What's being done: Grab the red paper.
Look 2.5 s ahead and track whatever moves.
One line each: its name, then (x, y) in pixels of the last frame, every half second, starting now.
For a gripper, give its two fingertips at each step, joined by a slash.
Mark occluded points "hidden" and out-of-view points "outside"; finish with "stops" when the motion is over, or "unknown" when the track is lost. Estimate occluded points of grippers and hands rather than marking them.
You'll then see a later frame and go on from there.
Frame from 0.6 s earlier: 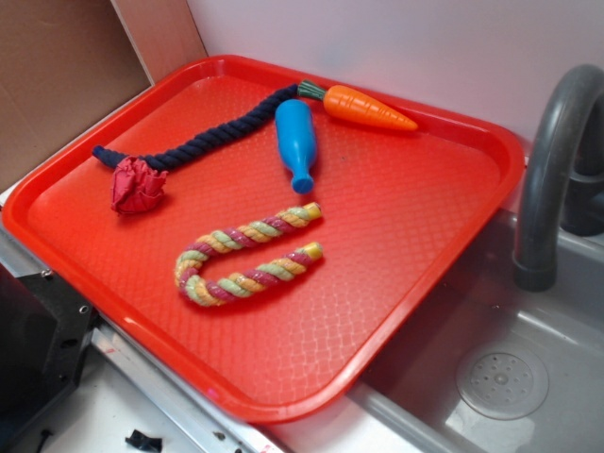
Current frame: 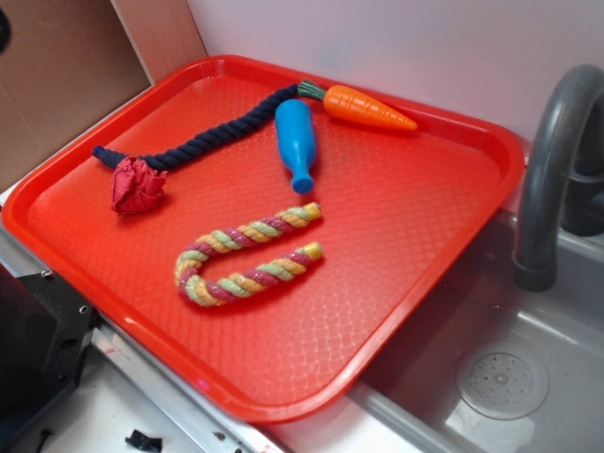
crumpled red paper: (138, 185) (138, 185) (136, 185) (131, 185) (126, 183) (110, 103)
robot's right gripper: outside (6, 83)/(66, 80) (97, 150)/(154, 147) (134, 184)/(186, 185) (135, 176)/(177, 177) (129, 89)/(174, 87)

